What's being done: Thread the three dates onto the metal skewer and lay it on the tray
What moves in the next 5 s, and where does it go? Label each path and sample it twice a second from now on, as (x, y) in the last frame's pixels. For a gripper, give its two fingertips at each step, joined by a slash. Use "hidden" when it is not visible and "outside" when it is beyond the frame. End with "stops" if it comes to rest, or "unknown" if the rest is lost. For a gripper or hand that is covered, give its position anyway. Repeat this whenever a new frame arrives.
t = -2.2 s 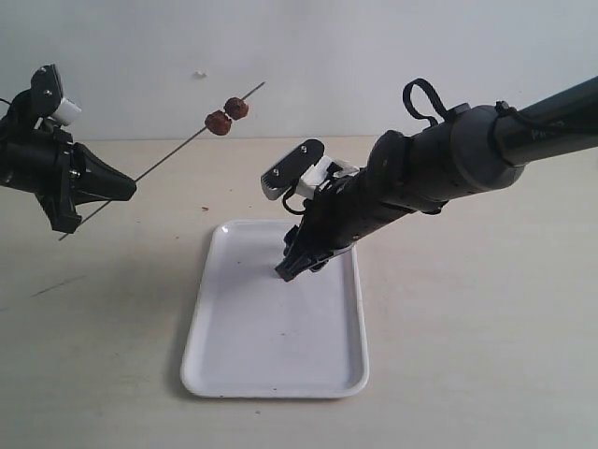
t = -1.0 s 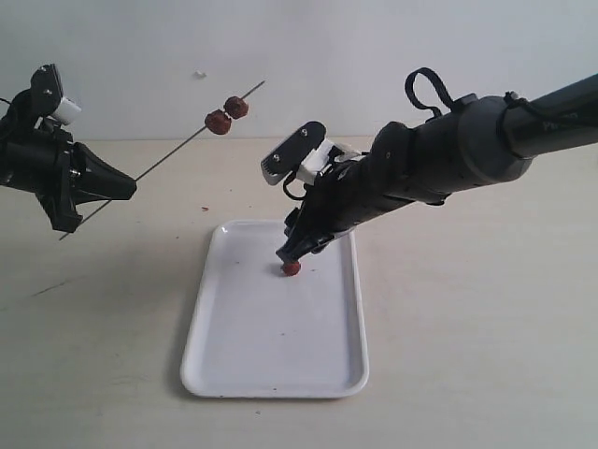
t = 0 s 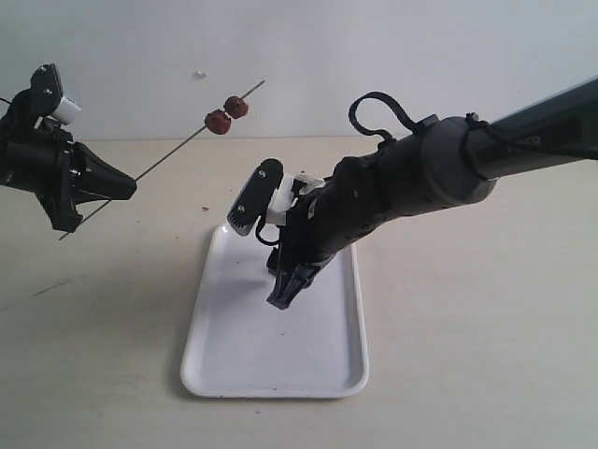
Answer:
thin metal skewer: (162, 161) (162, 161) (162, 161) (162, 161) (161, 160) (160, 160) (160, 163) (159, 173) (159, 175) (159, 174) (162, 161)
red date: (218, 123) (218, 123) (218, 123) (218, 123) (216, 123) (215, 123) (215, 126) (214, 137) (214, 138) (214, 138) (213, 121)
red date: (235, 108) (235, 108) (235, 108) (235, 108) (235, 108) (234, 108) (233, 111) (233, 122) (233, 124) (233, 124) (230, 105)
robot's right gripper: (273, 278)/(291, 243) (281, 264)/(301, 231) (300, 251)/(322, 221) (332, 271)/(338, 232) (322, 254)/(325, 216) (322, 273)/(322, 235) (307, 275)/(309, 240) (307, 279)/(309, 245) (304, 279)/(305, 248) (295, 265)/(312, 236) (284, 251)/(322, 244)

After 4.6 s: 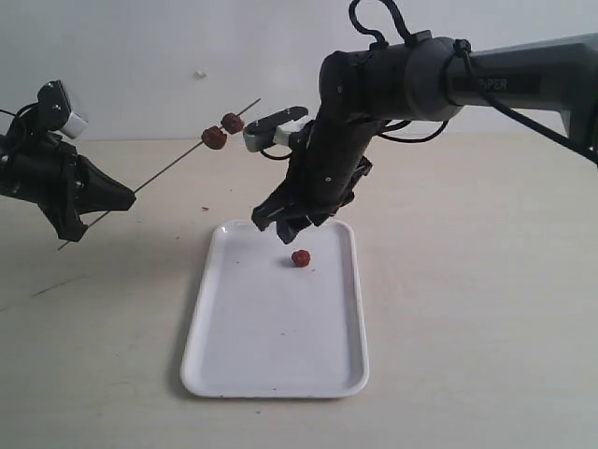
thin metal skewer: (159, 174) (163, 158) (164, 152) (165, 151) (165, 151) (164, 156) (159, 181) (170, 213) (191, 244) (204, 252) (224, 253)
red date: (214, 138) (213, 117) (213, 109) (213, 108) (213, 108) (213, 112) (212, 135) (230, 169) (256, 204) (265, 213) (283, 215)
red date: (233, 123) (230, 100) (230, 91) (230, 90) (231, 90) (231, 94) (230, 118) (249, 153) (276, 190) (286, 199) (302, 200)
red date: (300, 258) (300, 258) (300, 258) (302, 257) (303, 256) (310, 249) (336, 220) (356, 195) (361, 182) (355, 179) (341, 178)
robot's left gripper: (132, 201)/(133, 203) (138, 189)/(139, 190) (141, 184)/(142, 186) (142, 183)/(142, 185) (142, 183)/(142, 184) (144, 184)/(144, 185) (145, 195)/(146, 196) (155, 246)/(155, 247) (168, 264)/(169, 265) (173, 298)/(174, 299) (204, 278)/(205, 279)
robot's right gripper: (281, 242)/(312, 224) (284, 256)/(323, 250) (280, 255)/(319, 252) (280, 262)/(318, 260) (290, 262)/(311, 260) (291, 248)/(313, 246) (313, 224)/(335, 224) (348, 190)/(371, 192) (346, 182)/(368, 186) (341, 175)/(362, 183) (329, 176)/(349, 186)

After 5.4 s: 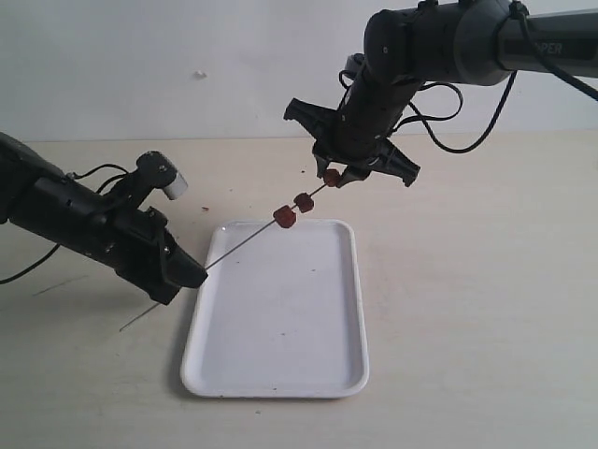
thin metal skewer: (225, 255) (224, 253) (223, 250) (224, 249) (225, 251) (223, 250) (225, 248) (228, 242) (232, 236) stops
red date: (285, 217) (283, 213) (281, 209) (282, 208) (283, 211) (281, 209) (283, 206) (284, 200) (286, 194) stops
red date: (304, 202) (301, 199) (300, 194) (301, 193) (303, 195) (299, 194) (301, 191) (303, 184) (303, 179) (299, 179) (297, 179)
red date: (332, 178) (331, 170) (331, 169) (331, 169) (331, 169) (331, 169) (330, 169) (323, 167) (317, 166) (310, 166) (308, 167)
robot's left gripper: (204, 280)/(204, 281) (197, 278)/(197, 279) (203, 275)/(204, 276) (204, 273)/(205, 274) (204, 276)/(204, 277) (202, 273)/(203, 274) (204, 272)/(205, 273) (206, 269)/(207, 270) (217, 262)/(218, 263) (222, 257)/(223, 258) (222, 256)/(223, 258)
robot's right gripper: (320, 174)/(340, 185) (319, 165)/(339, 176) (319, 165)/(339, 176) (319, 165)/(339, 175) (319, 165)/(339, 175) (319, 165)/(339, 175) (317, 165)/(337, 176) (308, 163)/(328, 173) (303, 162)/(323, 173) (296, 162)/(316, 173) (293, 163)/(313, 171)

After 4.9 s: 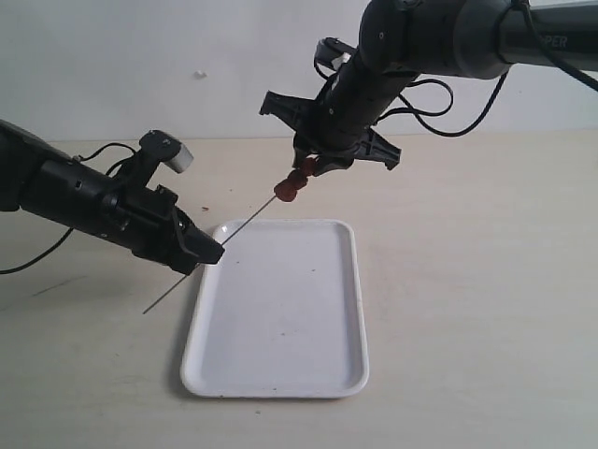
thin metal skewer: (235, 233) (235, 232) (237, 231) (240, 229) (240, 227) (237, 228) (216, 239) (237, 256) (242, 259) (265, 301) (275, 311)
red date: (286, 191) (283, 193) (284, 194) (284, 193) (281, 191) (277, 190) (255, 198) (266, 208) (258, 207) (272, 247) (279, 257)
red date: (297, 179) (295, 181) (297, 182) (297, 181) (293, 179) (288, 178) (264, 187) (272, 196) (261, 194) (274, 235) (281, 246)
red date: (308, 166) (306, 169) (308, 169) (309, 168) (306, 167) (299, 165) (273, 175) (278, 184) (265, 182) (274, 223) (281, 234)
robot's left gripper: (222, 256)/(223, 258) (221, 256)/(222, 257) (222, 256)/(223, 258) (223, 254)/(224, 255) (223, 254)/(224, 255) (223, 254)/(224, 254) (217, 260)/(219, 261) (245, 264)/(247, 264) (246, 275)/(248, 275) (270, 329)/(273, 329) (259, 333)/(290, 329)
robot's right gripper: (293, 163)/(314, 172) (286, 164)/(307, 172) (278, 160)/(324, 176) (288, 145)/(335, 157) (315, 104)/(368, 116) (420, 5)/(476, 11) outside outside outside outside outside

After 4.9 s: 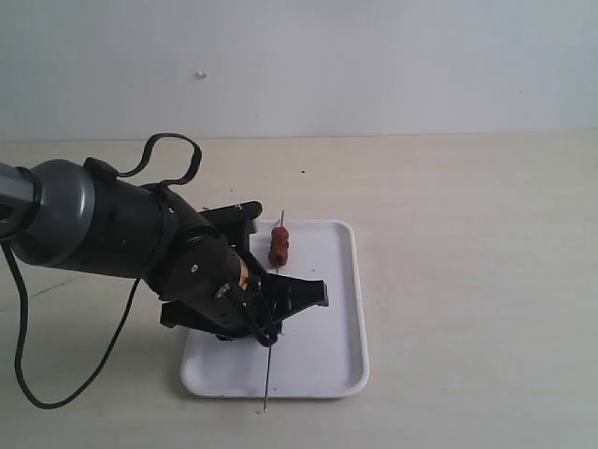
thin metal skewer: (274, 311) (281, 311) (291, 317) stops
red date: (278, 257) (285, 257) (290, 259) stops
robot's left gripper: (268, 331)/(283, 329) (248, 336)/(289, 332) (246, 320)/(285, 318) (242, 231)/(243, 231) (64, 277)/(65, 277) (12, 292)/(13, 292) (13, 292)/(13, 293) (13, 293)/(13, 293) outside outside outside

